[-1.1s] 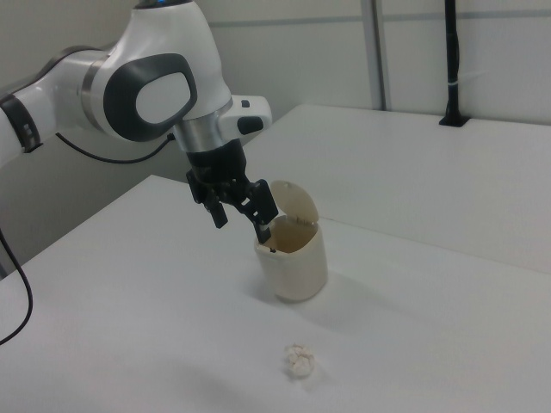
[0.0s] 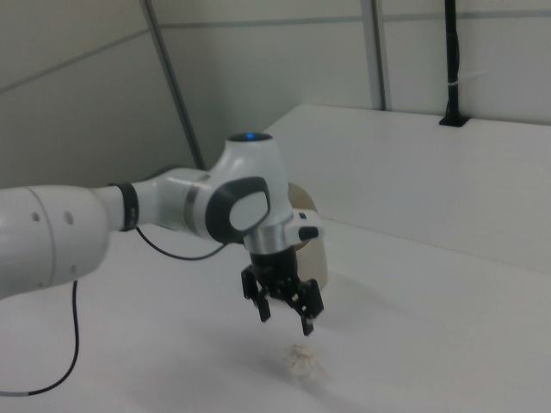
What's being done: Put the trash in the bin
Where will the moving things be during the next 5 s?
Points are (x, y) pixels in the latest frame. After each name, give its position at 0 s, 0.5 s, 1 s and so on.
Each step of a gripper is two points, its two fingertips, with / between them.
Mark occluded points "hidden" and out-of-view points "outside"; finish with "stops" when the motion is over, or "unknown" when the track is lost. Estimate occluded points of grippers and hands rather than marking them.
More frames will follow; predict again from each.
crumpled white paper ball: (300, 361) (302, 338) (304, 315) (299, 277) (288, 231) hidden hidden hidden hidden hidden hidden
gripper: (307, 331)/(268, 319) (320, 368)/(286, 360) (317, 349)/(300, 345) (314, 273)/(297, 272) (296, 230)/(279, 231) (300, 234)/(266, 231) (302, 241)/(265, 236) (287, 252)/(247, 245) (288, 248)/(249, 234) (293, 244)/(253, 231) (291, 241)/(251, 228)

